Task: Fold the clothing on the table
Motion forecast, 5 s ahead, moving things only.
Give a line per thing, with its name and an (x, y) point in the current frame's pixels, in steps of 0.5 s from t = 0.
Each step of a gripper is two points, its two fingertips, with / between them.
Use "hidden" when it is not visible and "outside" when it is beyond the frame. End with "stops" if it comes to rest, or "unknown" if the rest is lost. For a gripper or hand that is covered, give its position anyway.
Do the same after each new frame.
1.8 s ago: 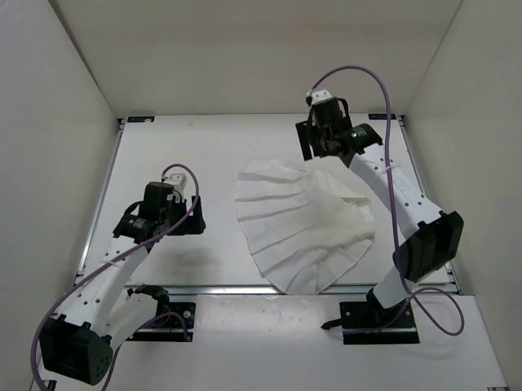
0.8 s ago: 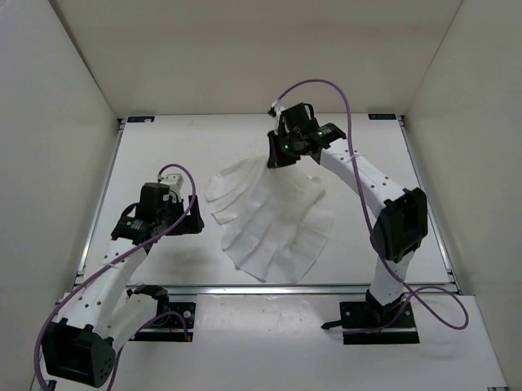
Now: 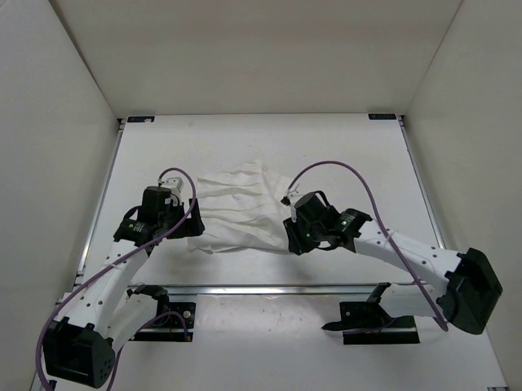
white pleated skirt: (243, 212) (242, 211) (237, 206) (218, 191) (254, 184) (261, 210) (279, 204) (297, 197) (300, 196) (300, 196) (298, 191)
left gripper: (196, 198)/(183, 201) (197, 198)/(184, 201) (196, 197)/(183, 200) (178, 194)/(166, 202) (178, 192)/(166, 200) (198, 194)/(185, 200) (220, 206)/(203, 195) (242, 218)/(221, 191) (271, 198)/(250, 168) (278, 178)/(269, 178) (277, 172)/(273, 174)
right gripper: (292, 253)/(298, 255) (273, 244)/(296, 266) (262, 240)/(267, 246) (251, 191)/(254, 193) (310, 171)/(312, 173) (293, 217)/(295, 219) (301, 229)/(303, 232) (310, 241)/(311, 244) (310, 246)/(312, 248) (308, 245)/(310, 247) (311, 226)/(313, 229)

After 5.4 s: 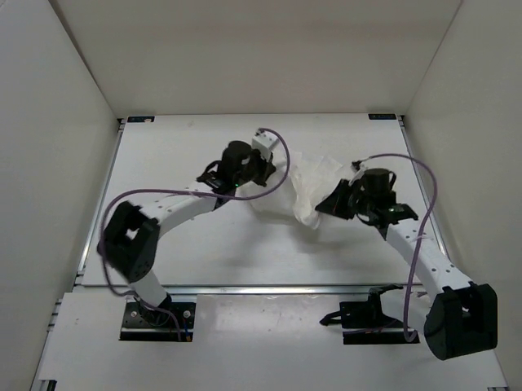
white pleated skirt: (295, 186) (256, 168) (264, 174) (272, 183) (263, 198) (263, 199) (264, 207) (266, 217) (265, 215) (263, 210) (263, 206)
left gripper: (275, 169)/(273, 167) (212, 128)/(210, 126) (223, 159)/(221, 157) (231, 200)/(229, 198) (225, 234)/(205, 209) (236, 247)/(232, 242) (229, 249)/(227, 247) (220, 249)/(218, 248) (218, 214)/(216, 211) (217, 209)/(201, 191) (219, 218)/(205, 202)
right gripper: (315, 208)/(316, 210) (339, 156)/(340, 158) (323, 178)/(324, 180) (306, 209)/(308, 211) (312, 235)/(326, 241) (309, 242)/(314, 246) (314, 249)/(316, 252) (320, 256)/(321, 258) (317, 216)/(318, 219) (321, 211)/(332, 219) (317, 214)/(328, 223)

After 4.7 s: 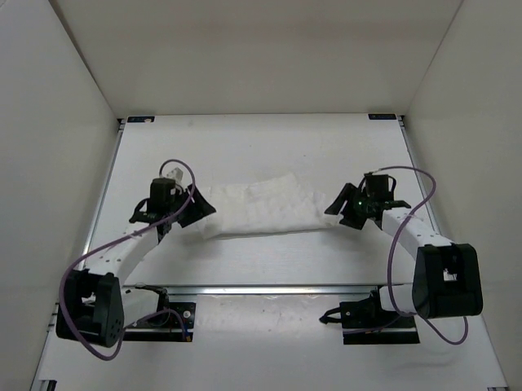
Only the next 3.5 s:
white pleated skirt: (263, 209) (263, 203) (272, 193) (263, 196) (259, 199) (255, 200) stops
left gripper: (216, 211)/(193, 184) (222, 224)/(216, 216) (241, 221)/(239, 219) (243, 221)/(241, 218) (239, 216)/(219, 189) (222, 209)/(194, 184) (218, 218)/(193, 190) (215, 229)/(195, 197)
right gripper: (324, 213)/(340, 223) (313, 213)/(319, 220) (319, 166)/(322, 169) (249, 191)/(251, 192) (234, 208)/(244, 207) (250, 177)/(252, 179) (245, 202)/(249, 205) (256, 193)/(260, 196)

